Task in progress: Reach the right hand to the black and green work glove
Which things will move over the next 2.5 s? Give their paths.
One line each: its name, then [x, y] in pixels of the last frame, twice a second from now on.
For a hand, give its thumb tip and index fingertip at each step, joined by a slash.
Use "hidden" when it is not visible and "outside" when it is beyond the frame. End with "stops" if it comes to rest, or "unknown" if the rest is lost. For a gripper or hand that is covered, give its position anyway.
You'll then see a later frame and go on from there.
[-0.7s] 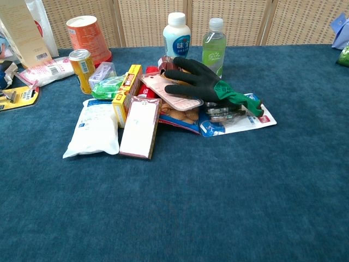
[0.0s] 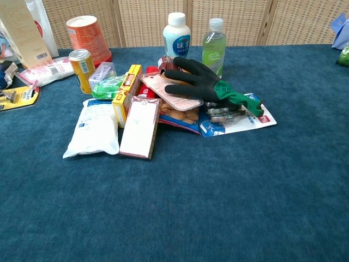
black and green work glove: [208, 86] [208, 86] [208, 86] [208, 86] [212, 84] [229, 62]
five-fingered robot hand: outside [270, 124]/[252, 63] [231, 103]/[226, 54] [221, 113]/[218, 74] [220, 100]/[223, 73] [232, 76]/[238, 45]

